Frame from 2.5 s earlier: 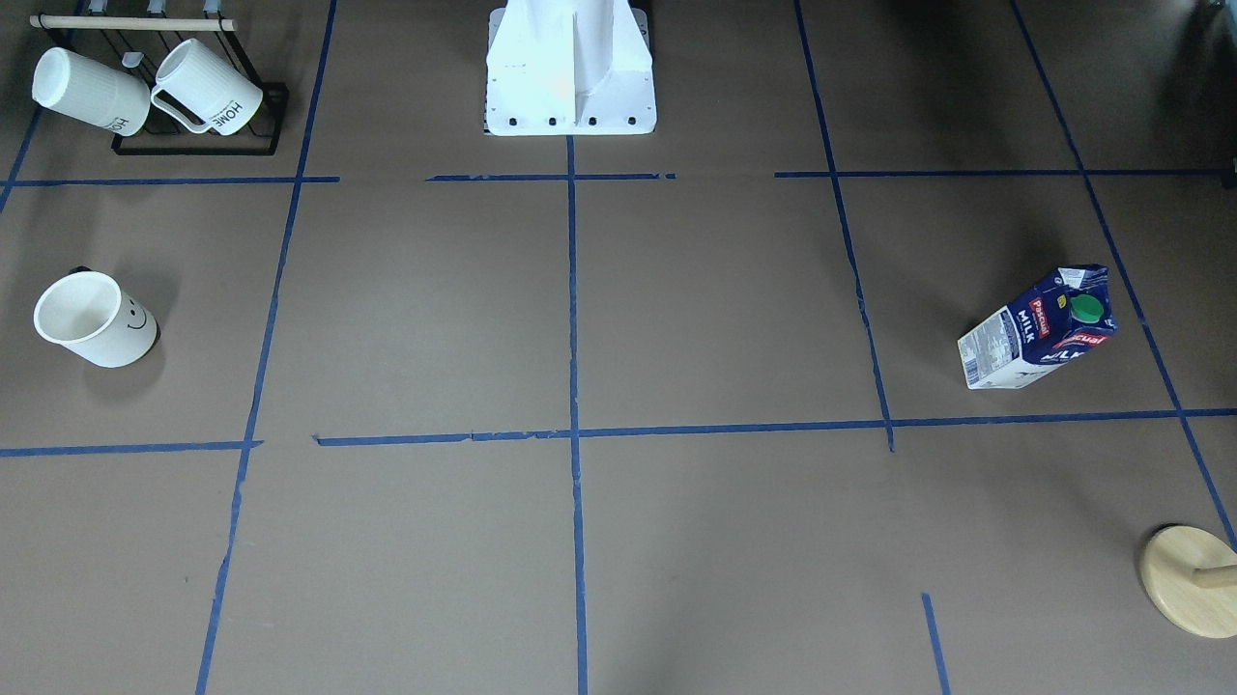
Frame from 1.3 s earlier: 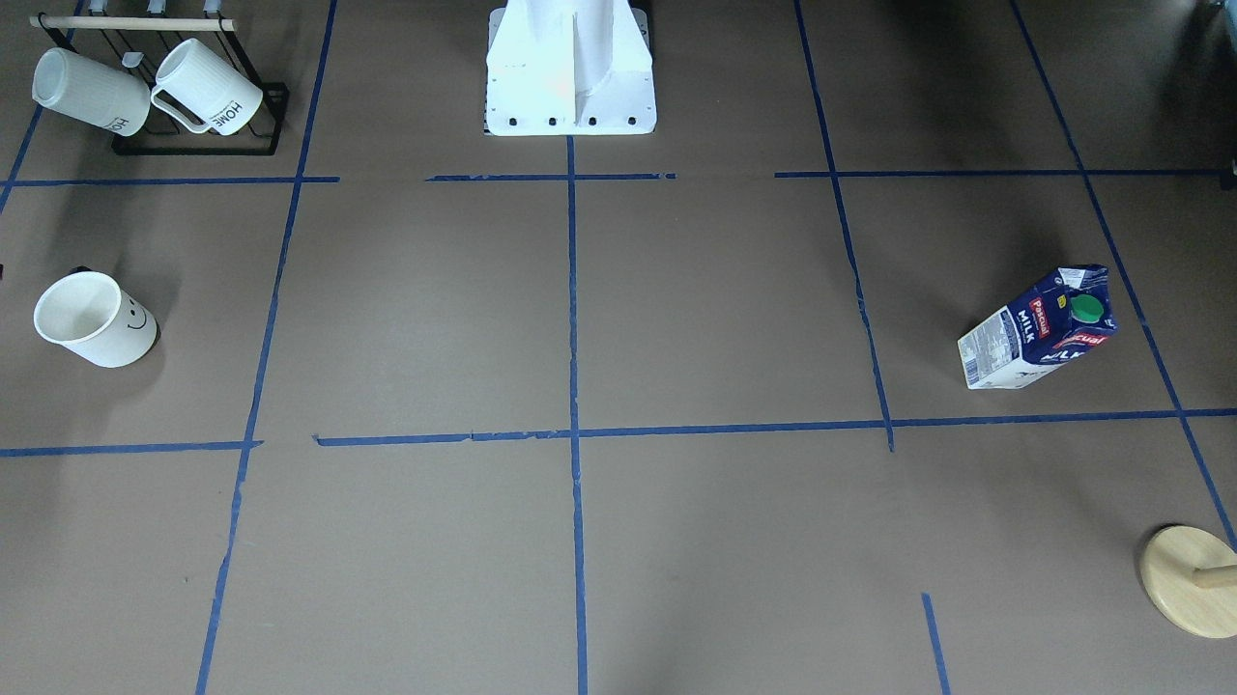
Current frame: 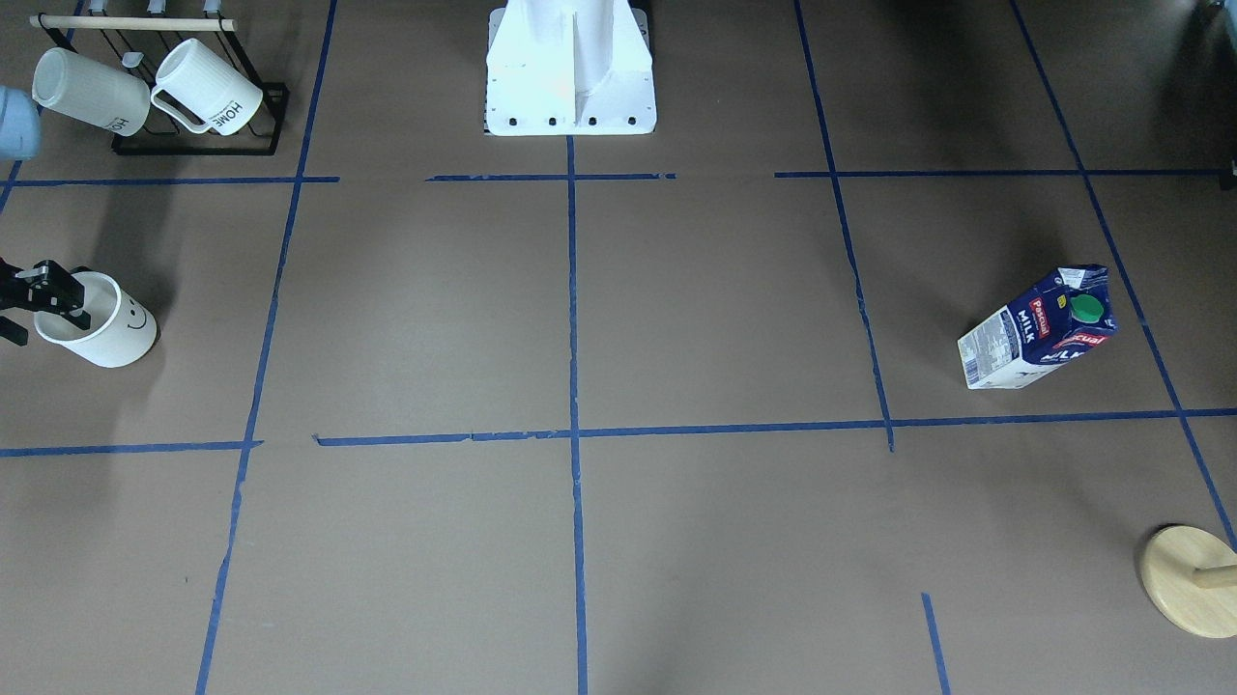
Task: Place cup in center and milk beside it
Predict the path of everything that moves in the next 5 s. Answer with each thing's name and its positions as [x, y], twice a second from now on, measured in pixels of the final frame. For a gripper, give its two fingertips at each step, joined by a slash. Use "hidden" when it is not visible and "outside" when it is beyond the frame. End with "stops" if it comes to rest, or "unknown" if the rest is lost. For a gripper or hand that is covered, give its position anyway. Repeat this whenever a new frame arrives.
white cup with black handle: [97, 319] [109, 320] [171, 326] [333, 342] [496, 358] [534, 357] stops
robot's left gripper: outside/[1222, 185] outside/[1222, 185] outside/[1222, 185] outside/[1222, 185] outside/[1221, 185] outside/[1219, 186] outside/[1218, 186] outside/[1222, 190] outside outside outside/[1218, 245]
robot's right gripper: [84, 323]/[18, 339] [78, 331]/[68, 333] [153, 339]/[148, 340] [376, 348]/[371, 348] [487, 359]/[483, 358] [503, 354]/[498, 353] [514, 354]/[493, 350] [464, 352]/[387, 340] [237, 356]/[139, 361] outside outside

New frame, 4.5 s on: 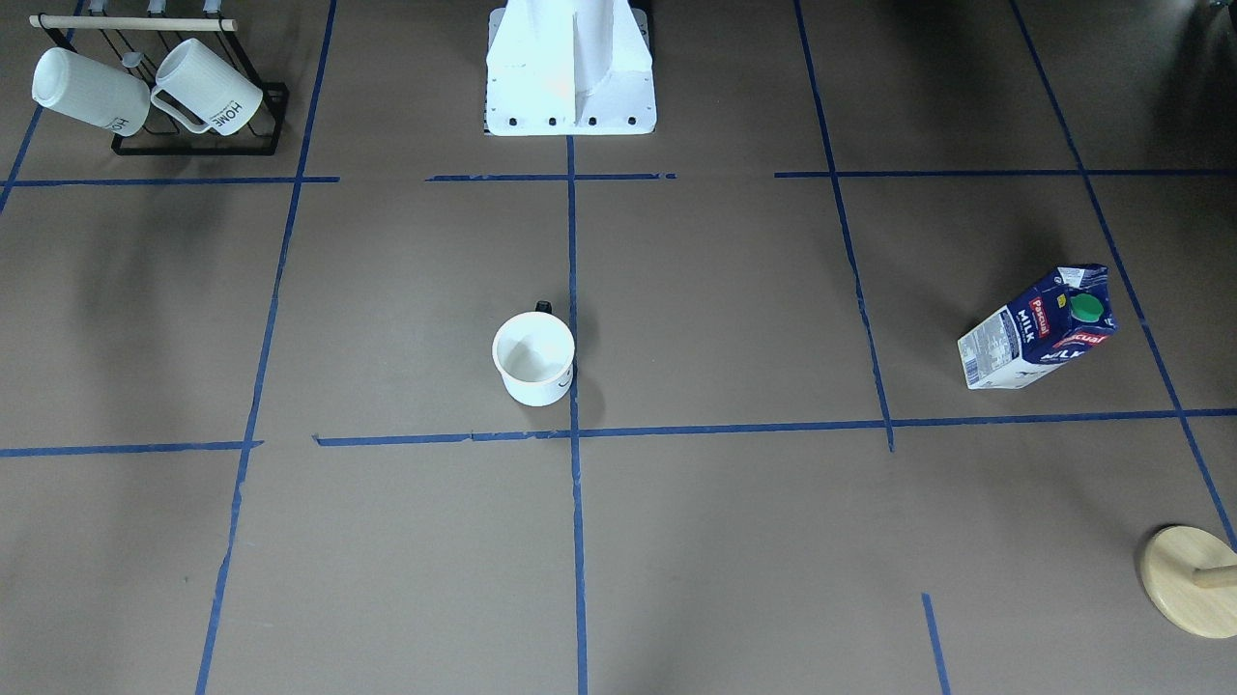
blue and white milk carton: [1038, 330] [1038, 330] [1038, 330] [1038, 330] [1038, 330] [1038, 330] [985, 328] [865, 325] [745, 321] [689, 329] [639, 337]
robot's left gripper: outside outside/[1226, 244] [1182, 266]/[1102, 256] [1125, 273]/[1048, 267] [1114, 303]/[1040, 297] [1098, 325]/[1030, 317] [1066, 328]/[1033, 324] [1013, 315]/[977, 313] [779, 307]/[744, 309] [661, 331]/[626, 334] [649, 332]/[612, 335]

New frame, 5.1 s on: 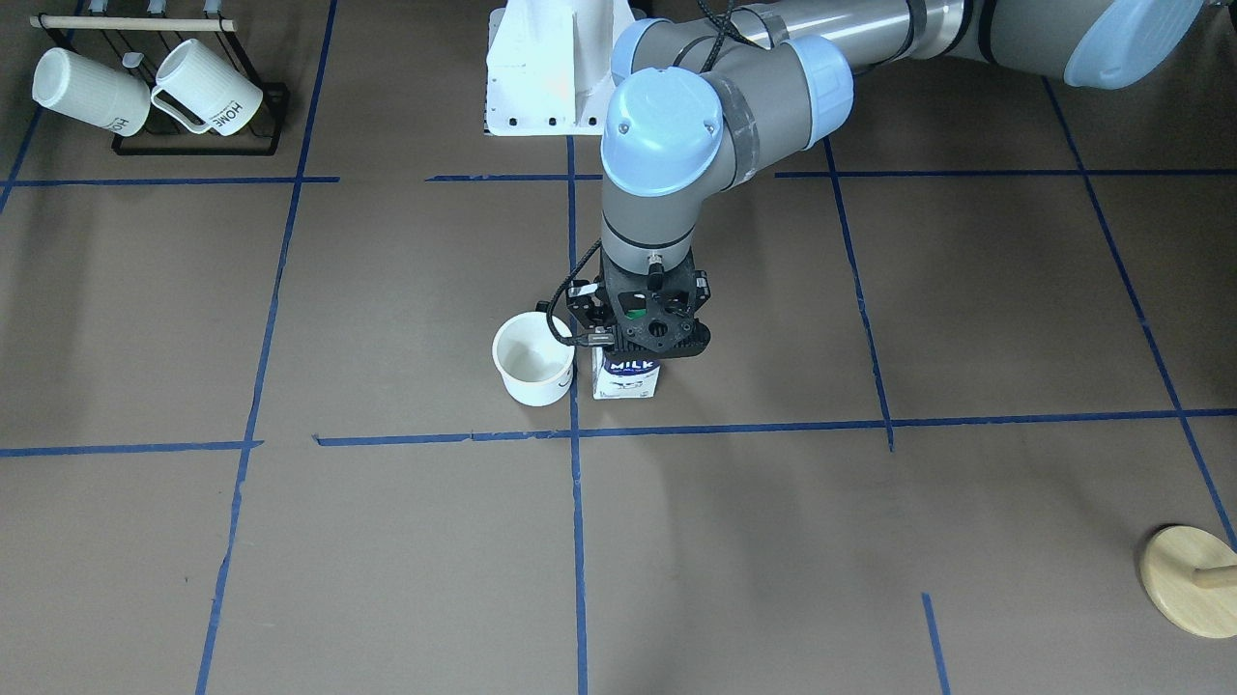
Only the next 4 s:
robot's left gripper: [652, 332]/[609, 335] [670, 314]/[591, 318] [792, 273]/[706, 271] [1077, 261]/[990, 243] outside/[1205, 218] outside stops

